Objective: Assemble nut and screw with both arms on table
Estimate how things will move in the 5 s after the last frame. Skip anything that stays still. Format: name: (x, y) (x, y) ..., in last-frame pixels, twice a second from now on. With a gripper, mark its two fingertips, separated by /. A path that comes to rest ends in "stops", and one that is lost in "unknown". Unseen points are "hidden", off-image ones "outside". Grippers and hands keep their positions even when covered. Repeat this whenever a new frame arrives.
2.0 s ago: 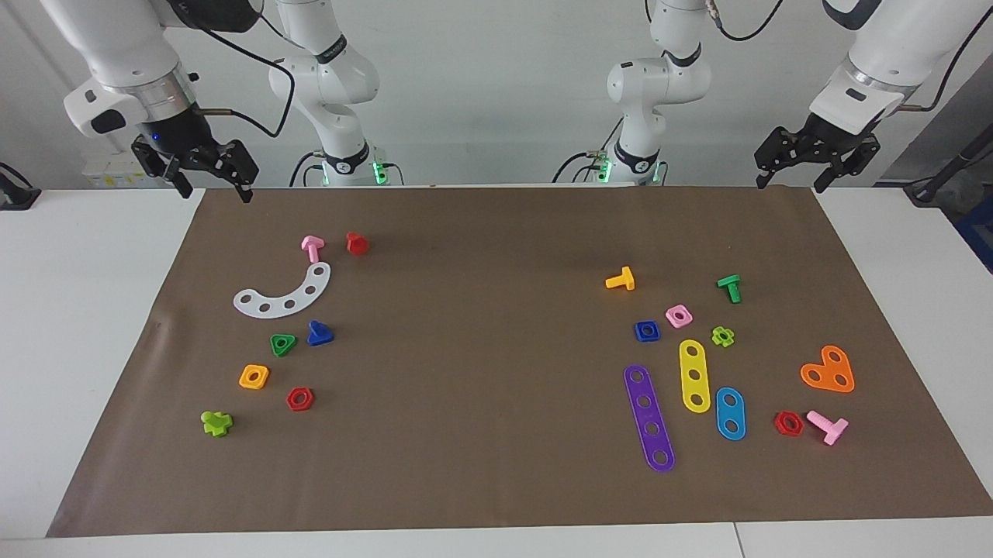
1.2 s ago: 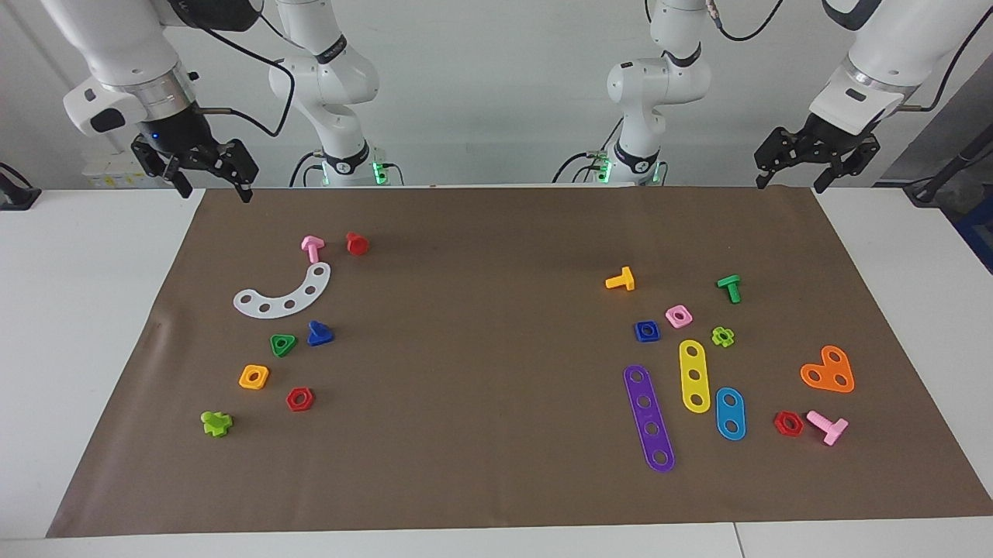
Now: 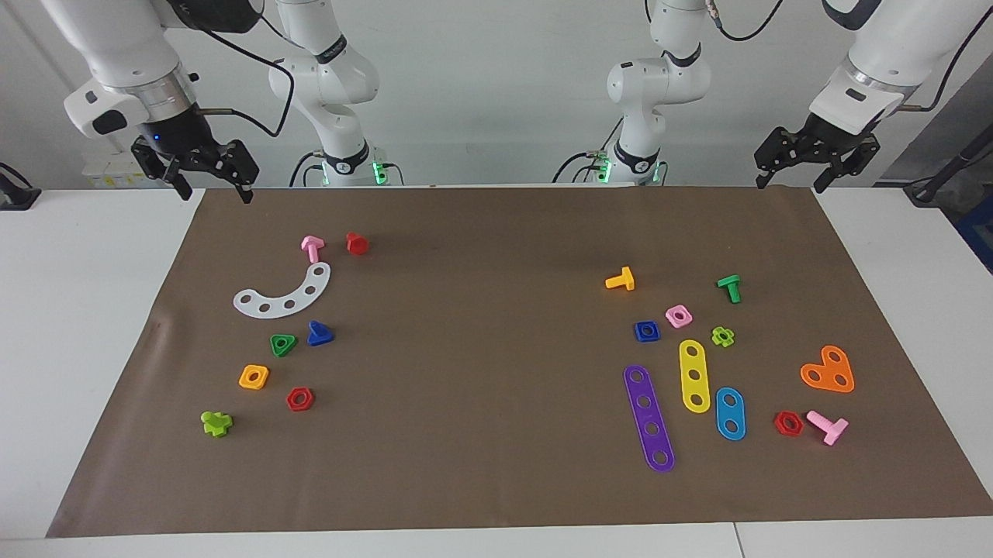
blue triangular-head screw: (320, 333) (320, 333) (320, 333) (320, 333) (320, 333) (320, 333) (320, 333) (320, 333) (318, 333) (310, 326) (346, 316)
robot's right gripper: (190, 196)/(247, 199) (216, 230)/(273, 230) (255, 289)/(305, 284) (280, 321)/(326, 314) (288, 337)/(332, 330) (295, 339)/(335, 332) (304, 339)/(329, 335) (308, 339)/(326, 336) (313, 339)/(322, 337) (302, 330)/(312, 329) (348, 313)/(359, 312)

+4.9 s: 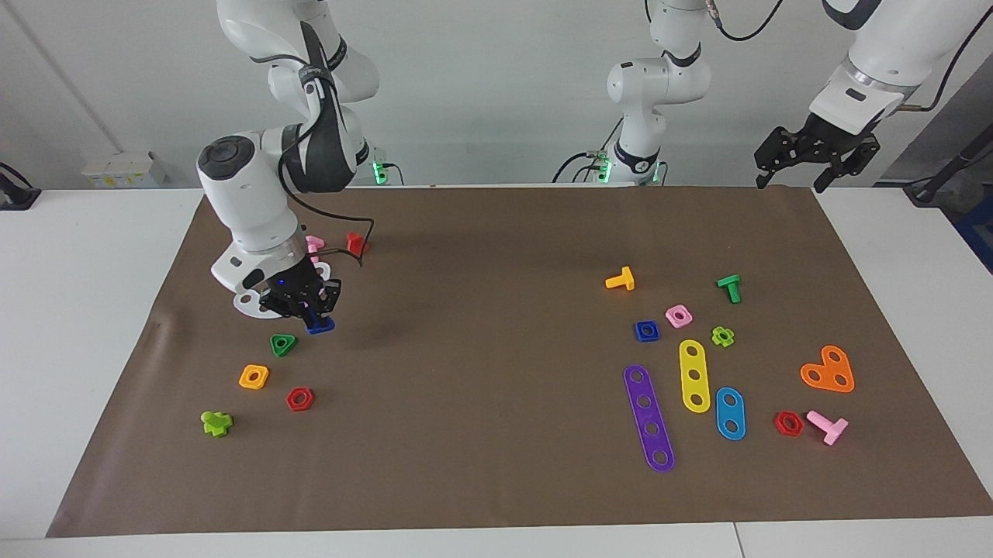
blue triangular-head screw: (320, 321) (438, 297) (481, 302) (493, 315) stops
robot's left gripper: (764, 183)/(818, 186) (764, 183)/(818, 186) (764, 183)/(818, 186) (764, 183)/(818, 186) (764, 183)/(818, 186) (764, 183)/(818, 186) (766, 184)/(820, 187) (758, 206)/(813, 208) (719, 245)/(769, 247) (675, 283)/(719, 283) (655, 308)/(697, 309)
robot's right gripper: (332, 316)/(342, 315) (433, 300)/(443, 300) (487, 310)/(496, 310) (489, 321)/(498, 322) (489, 323)/(498, 324) (479, 318)/(511, 321) (441, 318)/(485, 325) (326, 320)/(376, 327) (231, 256)/(285, 263) (190, 198)/(247, 204) (194, 196)/(250, 202)

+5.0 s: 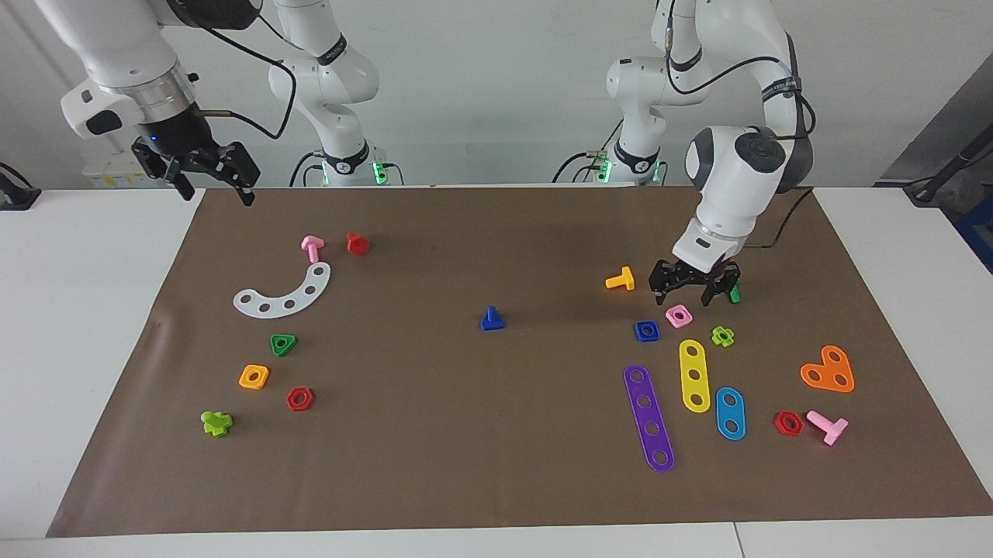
blue square nut: (647, 330) (647, 330) (647, 330) (647, 330) (649, 332) (649, 334) (623, 331) (552, 319) (497, 307) stops
robot's left gripper: (657, 307)/(698, 307) (641, 328)/(679, 328) (633, 333)/(669, 333) (634, 333)/(666, 332) (640, 334)/(659, 334) (641, 338)/(662, 337) (584, 329)/(605, 329) (516, 320)/(538, 319) (485, 311)/(507, 311) stops

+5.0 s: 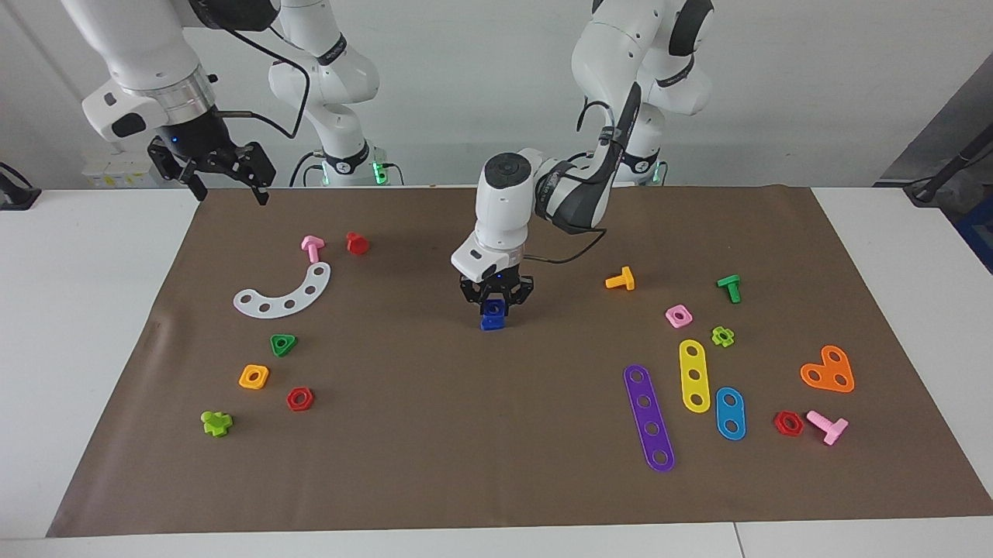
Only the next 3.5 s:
robot's left gripper: (483, 312)/(503, 313) (483, 311)/(503, 312) (483, 311)/(505, 312) (474, 308)/(517, 310) (505, 300)/(550, 300) (589, 286)/(636, 287) (682, 248)/(732, 249) (739, 208)/(793, 208)

